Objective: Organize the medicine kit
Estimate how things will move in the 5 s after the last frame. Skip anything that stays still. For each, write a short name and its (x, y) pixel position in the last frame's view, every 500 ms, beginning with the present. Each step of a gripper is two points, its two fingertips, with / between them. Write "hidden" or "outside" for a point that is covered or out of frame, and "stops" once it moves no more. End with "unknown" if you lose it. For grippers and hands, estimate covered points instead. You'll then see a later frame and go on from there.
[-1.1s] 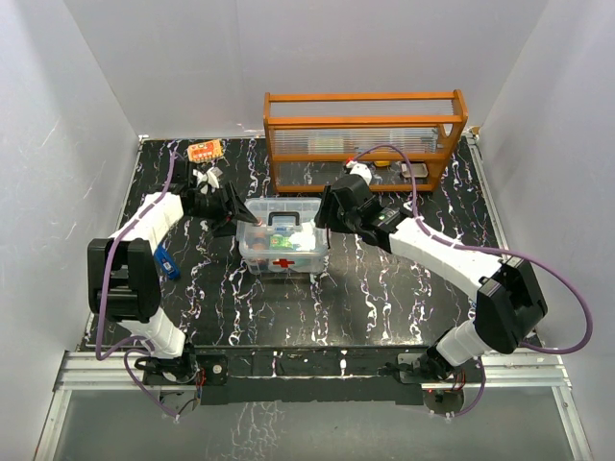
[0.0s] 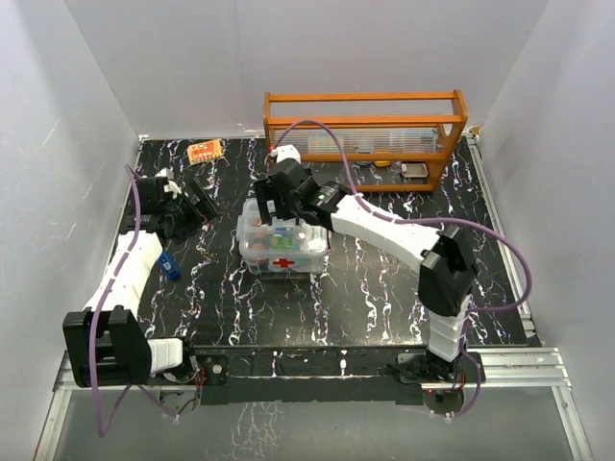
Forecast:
robot's left gripper: (197, 230)/(222, 210) (224, 247)/(237, 223) (236, 248)/(240, 219) (235, 244)/(233, 213) (234, 245)/(232, 214) (240, 239)/(235, 209) (237, 233)/(236, 204) (236, 236)/(241, 210) (237, 235)/(244, 220) (240, 233)/(248, 223) (235, 232)/(246, 225)

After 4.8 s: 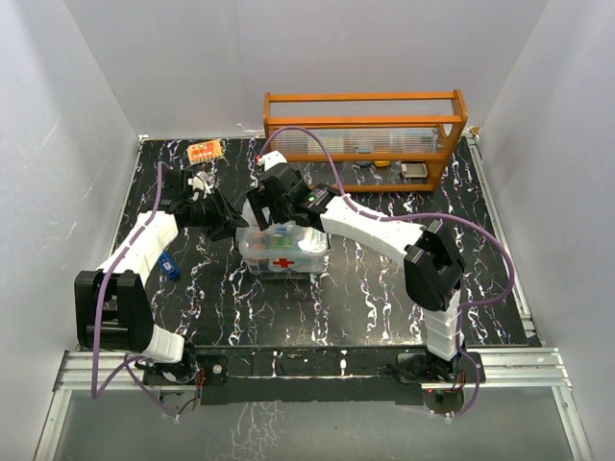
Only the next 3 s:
robot's left gripper: (239, 232)/(248, 225) (235, 231)/(245, 225) (237, 227)/(243, 224) (236, 225)/(247, 220) (210, 213)/(242, 203) (165, 219)/(203, 211) (138, 223)/(179, 213)
robot's right gripper: (261, 220)/(290, 207) (261, 220)/(290, 207) (261, 220)/(290, 207) (261, 218)/(292, 207) (311, 212)/(347, 207) (391, 214)/(433, 217) (421, 205)/(465, 214)

